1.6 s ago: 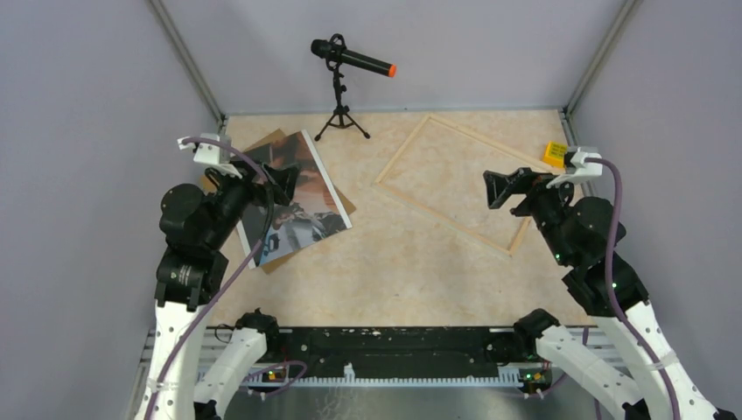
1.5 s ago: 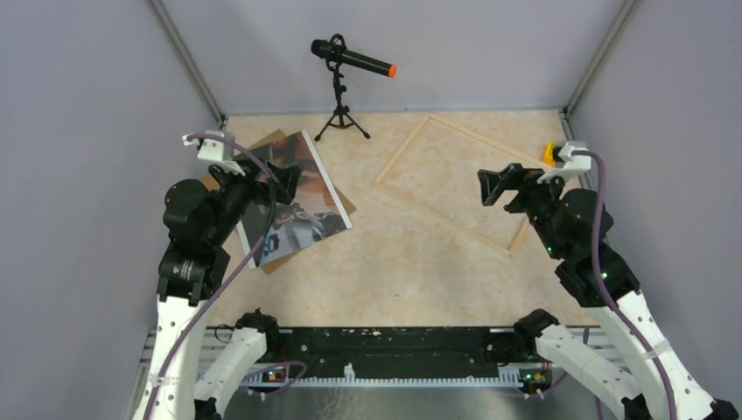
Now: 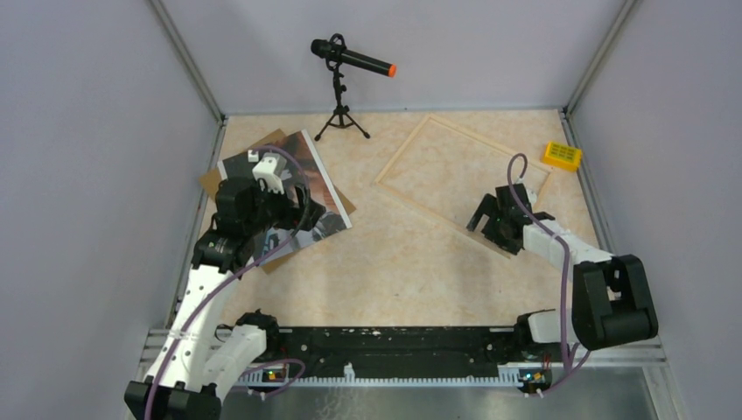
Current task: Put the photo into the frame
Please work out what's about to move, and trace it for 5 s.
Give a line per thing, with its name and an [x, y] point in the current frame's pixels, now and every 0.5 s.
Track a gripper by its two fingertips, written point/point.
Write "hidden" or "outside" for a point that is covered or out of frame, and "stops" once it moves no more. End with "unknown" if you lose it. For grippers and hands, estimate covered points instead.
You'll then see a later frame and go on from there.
clear transparent pane: [285, 197] [285, 197] [285, 197] [285, 197] [285, 197] [285, 197] [285, 197] [285, 197] [315, 209] [367, 233] [376, 239]
robot's left gripper: [295, 203]/[324, 208] [301, 208]/[329, 208] [286, 219]/[307, 201] [291, 235]/[308, 214] [293, 235]/[308, 214] [294, 234]/[309, 213] [296, 234]/[310, 213] [301, 233]/[314, 213] [298, 210]/[318, 200] [333, 242]/[351, 229] [342, 252]/[358, 238]
robot's right gripper: [471, 229]/[499, 245] [445, 233]/[473, 247] [372, 208]/[393, 212] [344, 222]/[354, 224] [341, 223]/[349, 225] [337, 223]/[344, 226] [333, 215]/[337, 218] [329, 226]/[329, 226] [394, 212]/[394, 212] [422, 220]/[425, 223] [415, 223]/[422, 232]

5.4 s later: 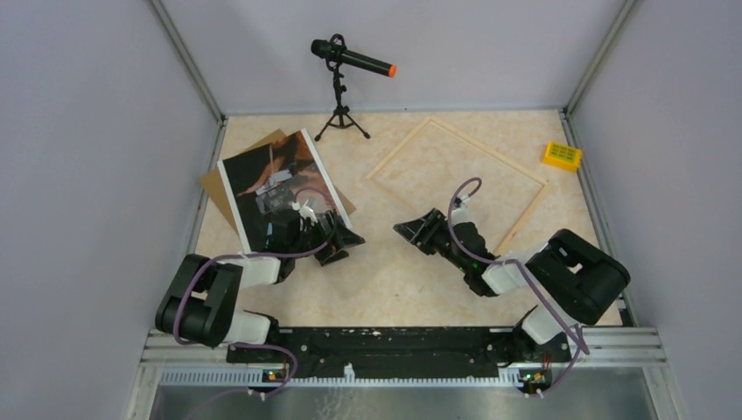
clear transparent pane: [378, 244] [384, 240] [410, 223] [419, 215] [419, 213] [417, 212] [417, 211] [430, 201] [440, 193] [447, 189] [453, 186]
robot's left gripper: [349, 253]/[364, 240] [352, 251]/[368, 240] [346, 180]/[368, 177] [354, 190]/[376, 187] [353, 198]/[375, 197] [354, 200]/[375, 200] [354, 200]/[375, 200] [348, 199]/[371, 199] stops
robot's right gripper: [396, 225]/[404, 230] [400, 218]/[400, 218] [465, 202]/[465, 203] [467, 199]/[468, 200] [463, 196]/[467, 203] [448, 209]/[451, 215] [446, 211]/[446, 211] [469, 196]/[469, 196] [490, 186]/[490, 186] [506, 177]/[506, 177] [507, 177]/[507, 177]

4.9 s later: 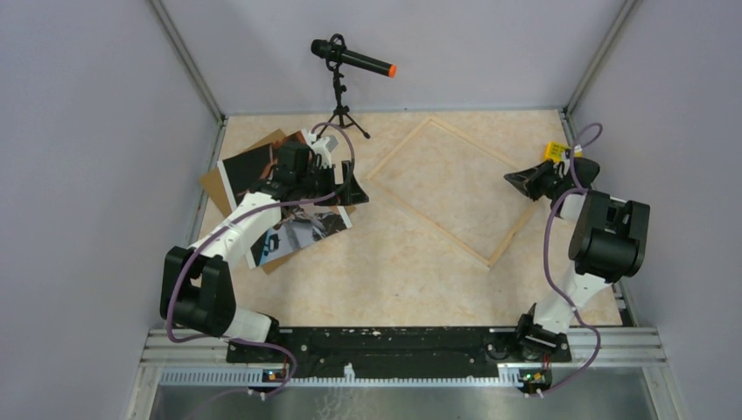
robot's right gripper: [507, 176]/[507, 176] [507, 184]/[507, 184] [509, 185]/[509, 185] [513, 181]/[513, 181] [513, 183]/[513, 183] [512, 186]/[512, 186] [506, 189]/[506, 189] [504, 191]/[504, 191] [502, 190]/[502, 190] [499, 190]/[502, 196] [510, 185]/[524, 201]

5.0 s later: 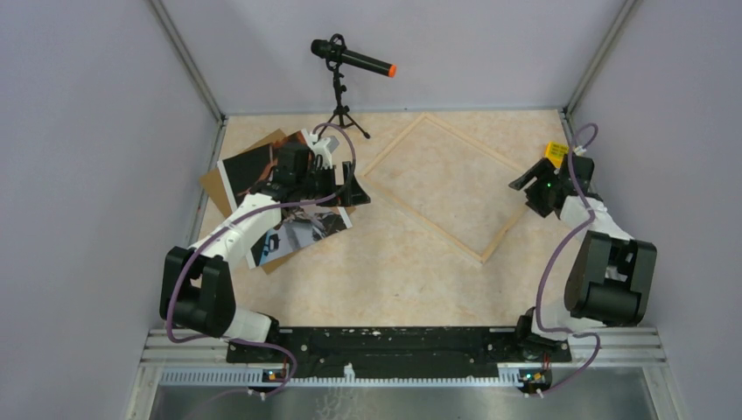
light wooden picture frame: [450, 182] [450, 182] [450, 182] [449, 187] [445, 202] [442, 209] [442, 209] [442, 209] [436, 207] stops
clear transparent pane: [450, 182] [450, 182] [450, 182] [449, 187] [445, 202] [442, 209] [442, 209] [442, 209] [436, 207] stops
robot's left gripper: [346, 199]/[369, 199] [347, 199]/[369, 199] [355, 209]/[377, 207] [392, 224]/[413, 216] [387, 210]/[408, 201] [377, 212]/[399, 207] stops
robot's right gripper: [512, 185]/[527, 202] [504, 189]/[525, 200] [484, 133]/[507, 141] [484, 140]/[501, 152] [488, 200]/[506, 215] [489, 196]/[500, 202] [489, 205]/[500, 210] [486, 207]/[497, 212] [480, 204]/[490, 210] [481, 203]/[488, 211] [479, 197]/[483, 204]

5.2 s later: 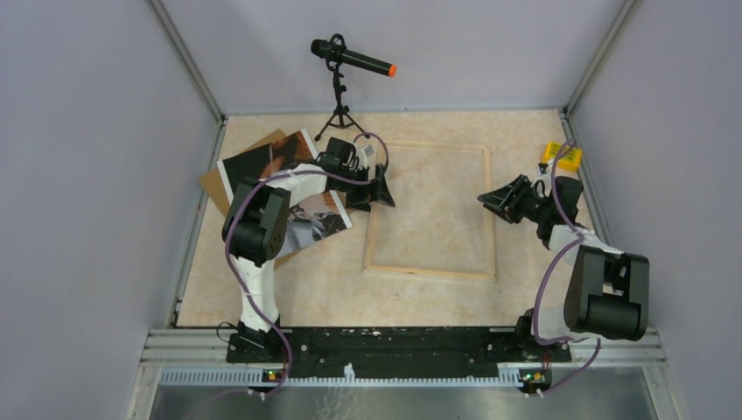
robot's right gripper: [478, 197]/[483, 203] [483, 197]/[486, 203] [477, 196]/[477, 201] [481, 200]/[482, 203] [478, 203]/[478, 203] [476, 200]/[476, 200] [475, 199]/[475, 199] [475, 201]/[475, 201] [472, 199]/[472, 199] [469, 203]/[476, 209] [467, 207]/[485, 217]

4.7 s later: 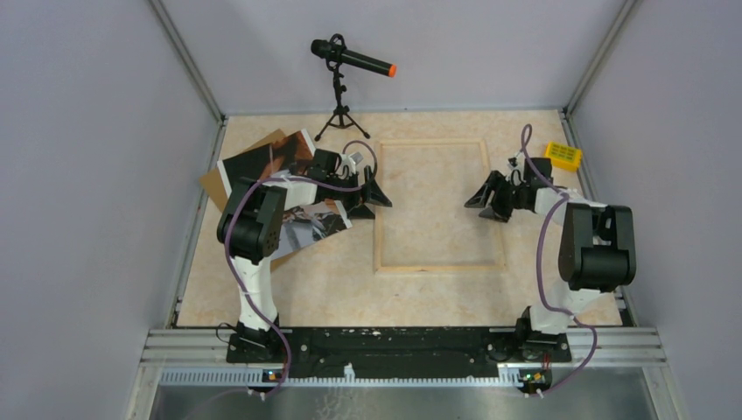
light wooden picture frame: [437, 205] [437, 205] [437, 205] [437, 205] [458, 205] stops
photo print with white borders: [285, 197] [285, 197] [285, 197] [285, 197] [285, 197] [285, 197] [285, 197] [285, 197] [286, 198] [319, 202] [384, 207]
clear transparent pane: [437, 205] [437, 205] [437, 205] [437, 205] [458, 205] stops
robot's left gripper: [376, 216]/[391, 204] [375, 216]/[391, 204] [368, 207]/[387, 199] [368, 206]/[388, 198] [402, 230]/[422, 229] [336, 166]/[364, 166] [305, 159]/[337, 157] [311, 159]/[342, 158] stops
robot's right gripper: [466, 205]/[478, 214] [471, 205]/[494, 213] [474, 204]/[499, 209] [461, 212]/[486, 216] [464, 202]/[489, 208] [410, 211]/[428, 215] [351, 224]/[363, 227] [343, 220]/[349, 222] [343, 221]/[344, 222] [361, 215]/[361, 215] [489, 170]/[489, 170]

